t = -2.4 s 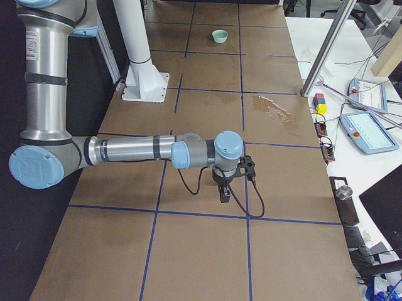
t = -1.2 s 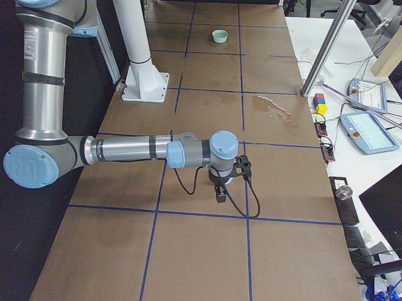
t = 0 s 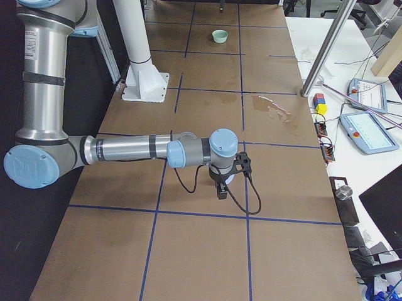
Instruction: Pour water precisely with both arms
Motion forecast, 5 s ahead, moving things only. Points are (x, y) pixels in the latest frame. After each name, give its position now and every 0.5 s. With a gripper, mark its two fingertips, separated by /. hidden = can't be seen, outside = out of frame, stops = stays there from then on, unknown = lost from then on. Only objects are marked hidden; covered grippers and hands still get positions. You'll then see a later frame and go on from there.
light green bowl: (220, 36) (220, 36) (220, 36) (220, 36) (221, 37) (226, 38) (227, 47) (225, 61) (224, 73) (223, 78) (222, 84)
robot's left gripper: (226, 7)/(224, 12) (223, 23)/(223, 28) (222, 27)/(222, 32) (222, 28)/(222, 33) (222, 31)/(222, 33) (227, 33)/(227, 33) (232, 40)/(232, 40) (228, 56)/(228, 56) (226, 70)/(226, 70) (225, 78)/(225, 78) (223, 81)/(223, 81)

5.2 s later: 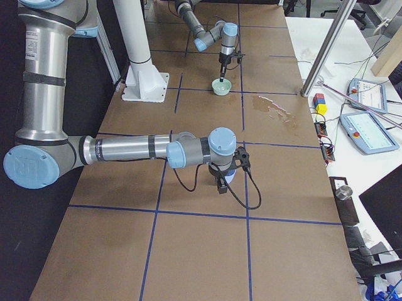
robot's left gripper: (223, 82)/(223, 82) (225, 79)/(224, 82) (228, 70)/(228, 75) (229, 63)/(229, 67) (230, 59)/(230, 63) (231, 57)/(231, 61) (231, 56)/(231, 60) (232, 56)/(232, 60) (233, 55)/(233, 59) stops
robot's right gripper: (215, 169)/(220, 189) (216, 167)/(223, 187) (217, 161)/(224, 180) (215, 151)/(221, 169) (210, 153)/(217, 171) (205, 156)/(211, 174) (210, 160)/(215, 179) (215, 156)/(219, 174) (218, 154)/(221, 171) (214, 155)/(215, 171) (214, 164)/(214, 181)

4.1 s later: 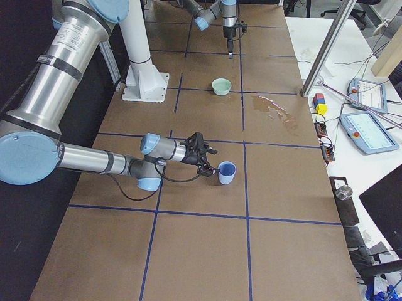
robot's right gripper: (217, 154)/(220, 171) (213, 156)/(214, 173) (215, 164)/(214, 181) (215, 165)/(215, 182) (216, 165)/(216, 181) (216, 167)/(217, 183) (219, 167)/(220, 182) (224, 169)/(224, 185) (226, 169)/(226, 185) (228, 167)/(229, 183) (230, 169)/(231, 185)

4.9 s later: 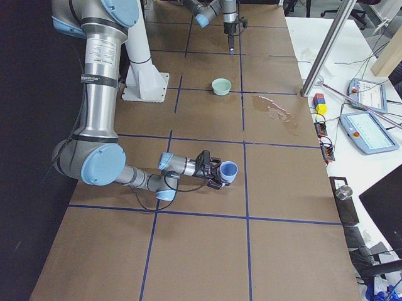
light blue cup: (228, 172) (231, 168) (234, 164) (242, 142) (246, 119) (239, 98) (234, 88) (231, 86) stops
robot's right gripper: (230, 168)/(230, 184) (231, 167)/(232, 183) (237, 161)/(238, 174) (246, 140)/(249, 152) (250, 114)/(254, 124) (244, 93)/(249, 101) (231, 85)/(236, 91) (230, 86)/(235, 89) (230, 85)/(235, 86) (230, 87)/(235, 85) (229, 89)/(235, 84)

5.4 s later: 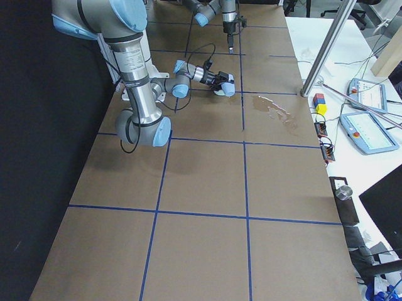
light blue cup: (228, 86) (228, 85) (227, 84) (227, 82) (226, 80) (226, 80) (226, 81) (226, 86) (224, 106) (222, 127) (220, 142)
robot's right gripper: (229, 90)/(234, 83) (229, 91)/(234, 83) (229, 90)/(234, 80) (228, 88)/(233, 77) (228, 88)/(232, 76) (228, 84)/(233, 74) (228, 81)/(233, 77) (228, 83)/(232, 85) (229, 101)/(231, 108) (227, 124)/(228, 133) (223, 141)/(224, 152)

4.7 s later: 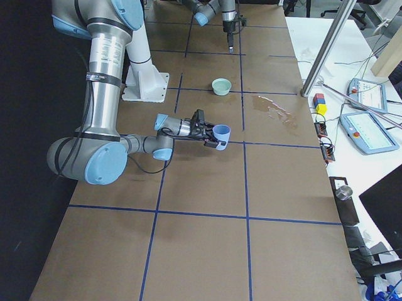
light blue cup: (221, 137) (219, 147) (218, 157) (217, 165) (216, 166) (216, 167) stops
robot's right gripper: (225, 133)/(227, 143) (222, 147)/(223, 159) (221, 155)/(221, 168) (221, 161)/(220, 174) (221, 162)/(220, 176) (220, 161)/(219, 177) (219, 160)/(219, 177) (216, 160)/(216, 177) (213, 157)/(214, 174) (208, 161)/(208, 178) (201, 162)/(202, 179)

